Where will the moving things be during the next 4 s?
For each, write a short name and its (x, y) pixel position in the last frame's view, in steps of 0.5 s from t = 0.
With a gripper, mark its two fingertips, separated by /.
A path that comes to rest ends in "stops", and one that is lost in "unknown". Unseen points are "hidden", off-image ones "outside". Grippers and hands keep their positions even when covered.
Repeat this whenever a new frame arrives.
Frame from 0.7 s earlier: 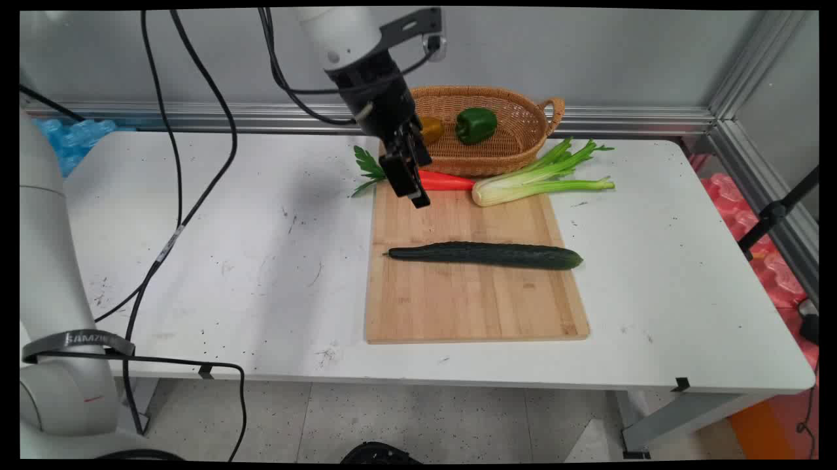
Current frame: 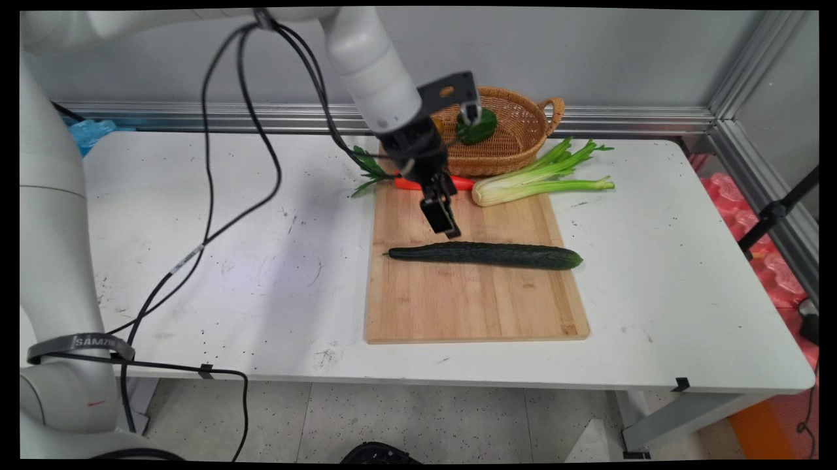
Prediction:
dark green cucumber: (487, 255) (487, 255) (489, 253) (492, 246) (482, 189) (471, 133) (473, 127) stops
robot gripper: (454, 236)/(441, 230) (466, 257)/(455, 245) (477, 266)/(468, 251) (485, 256)/(475, 240) (475, 200)/(467, 185) (466, 145)/(460, 129) (467, 137)/(462, 122) (469, 133)/(465, 119) (471, 131)/(467, 116)

